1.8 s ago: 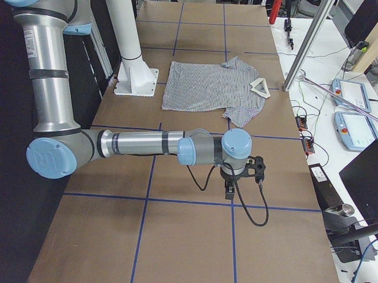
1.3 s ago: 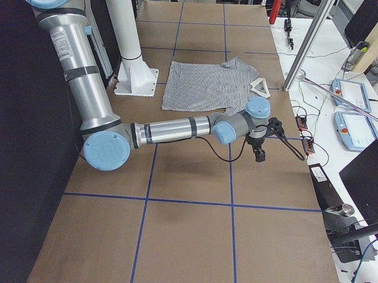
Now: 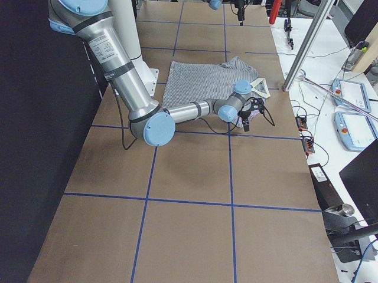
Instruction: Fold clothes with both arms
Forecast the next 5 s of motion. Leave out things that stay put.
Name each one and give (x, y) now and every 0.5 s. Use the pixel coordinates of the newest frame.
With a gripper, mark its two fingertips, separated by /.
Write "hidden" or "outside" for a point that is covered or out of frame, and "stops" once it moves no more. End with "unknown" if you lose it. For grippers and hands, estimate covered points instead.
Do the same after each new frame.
robot's left gripper: (243, 21)/(241, 26) (243, 21)/(241, 26) (243, 21)/(241, 26) (243, 21)/(241, 26) (243, 21)/(241, 26) (243, 21)/(241, 26) (243, 21)/(241, 26) (243, 21)/(241, 26) (243, 21)/(241, 26) (243, 22)/(243, 27) (235, 42)/(238, 47)
robot's right gripper: (243, 118)/(246, 131) (241, 118)/(244, 130) (240, 120)/(242, 130) (240, 123)/(242, 130) (241, 125)/(241, 127) (241, 121)/(241, 121) (239, 103)/(239, 103) (245, 90)/(245, 90) (245, 91)/(246, 94) (246, 87)/(249, 97) (240, 86)/(242, 96)

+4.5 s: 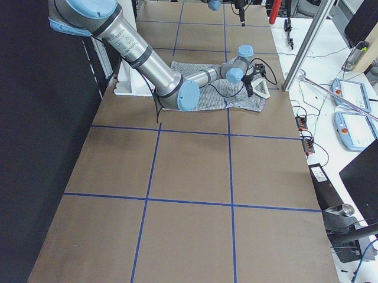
robot's left gripper: (243, 22)/(243, 27) (235, 42)/(238, 47) (231, 53)/(234, 59) (232, 55)/(235, 61) (232, 56)/(235, 62) (233, 58)/(235, 62) (236, 59)/(236, 60) (240, 59)/(241, 59) (244, 67)/(244, 68) (242, 68)/(245, 73) (233, 58)/(235, 65)
robot's right gripper: (246, 87)/(249, 97) (240, 86)/(242, 96) (239, 92)/(241, 103) (239, 95)/(241, 106) (239, 95)/(241, 106) (239, 96)/(241, 107) (238, 97)/(240, 108) (237, 99)/(239, 110) (237, 98)/(239, 109) (238, 99)/(240, 111) (232, 99)/(233, 111)

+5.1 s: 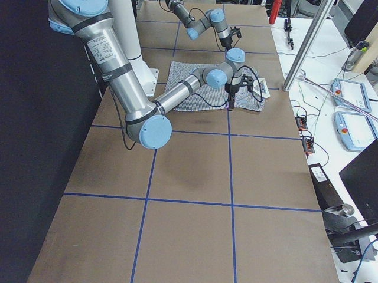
robot's left gripper: (232, 56)/(233, 63) (215, 41)/(215, 46) (211, 35)/(210, 39) (211, 35)/(210, 39) (211, 35)/(210, 39) (211, 35)/(210, 40) (209, 37)/(209, 41) (189, 51)/(191, 55) (172, 58)/(175, 63) stops
robot's right gripper: (230, 99)/(230, 111) (198, 95)/(196, 106) (173, 95)/(170, 106) (167, 101)/(163, 111) (166, 103)/(163, 113) (165, 107)/(165, 109) (165, 103)/(165, 104) (167, 99)/(167, 99) (168, 97)/(168, 97) stops

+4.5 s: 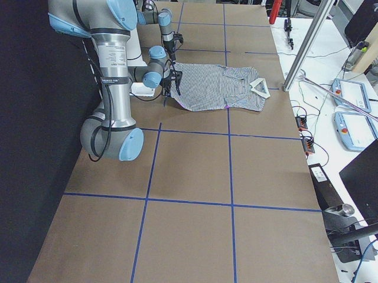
striped polo shirt: (216, 87) (216, 87) (216, 87) (214, 86) (208, 84) (203, 83) (199, 82) (199, 83) (202, 84) (209, 84) (212, 85)
robot's left gripper: (171, 59)/(174, 64) (171, 60)/(173, 65) (172, 63)/(173, 65) (172, 63)/(173, 65) (172, 62)/(173, 62) (168, 53)/(168, 53) (154, 41)/(154, 41) (158, 41)/(158, 41) (181, 44)/(181, 45) (197, 47)/(197, 47) (217, 51)/(217, 51)
robot's right gripper: (169, 96)/(169, 96) (170, 96)/(170, 96) (171, 96)/(170, 97) (171, 96)/(171, 97) (170, 95)/(170, 96) (164, 90)/(164, 90) (147, 84)/(147, 84) (157, 81)/(157, 81) (193, 89)/(193, 89) (218, 94)/(218, 94) (233, 97)/(233, 98)

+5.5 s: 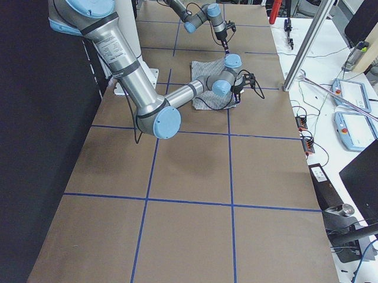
striped polo shirt: (216, 85) (216, 85) (216, 86) (217, 86) (217, 86) (217, 86) (217, 86) (217, 86) (214, 88) (206, 92) (198, 96)
robot's right gripper: (238, 102)/(238, 102) (239, 100)/(239, 100) (239, 99)/(239, 100) (235, 93)/(236, 104) (218, 93)/(217, 104) (203, 95)/(201, 106) (199, 101)/(197, 111) (198, 101)/(196, 111) (197, 105)/(197, 106) (193, 105)/(193, 105) (165, 111)/(165, 112)

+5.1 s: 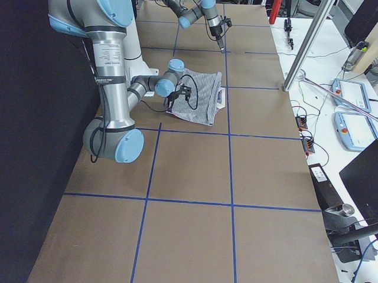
striped polo shirt: (197, 97) (185, 101) (174, 104) (174, 104) (174, 104) (174, 104) (174, 104) (177, 101) (187, 94) (204, 85) (211, 84)
robot's left gripper: (220, 50)/(222, 54) (218, 51)/(220, 56) (203, 60)/(205, 65) (181, 67)/(185, 73) (173, 69)/(177, 76) (173, 71)/(177, 77) (175, 74)/(175, 74) (183, 70)/(183, 71) (205, 65)/(205, 66) (231, 63)/(231, 63) (242, 67)/(242, 67)
robot's right gripper: (160, 112)/(160, 112) (138, 108)/(137, 112) (153, 94)/(149, 104) (173, 82)/(168, 94) (178, 79)/(174, 90) (179, 78)/(175, 90) (180, 78)/(175, 90) (182, 77)/(177, 89) (186, 73)/(181, 85) stops

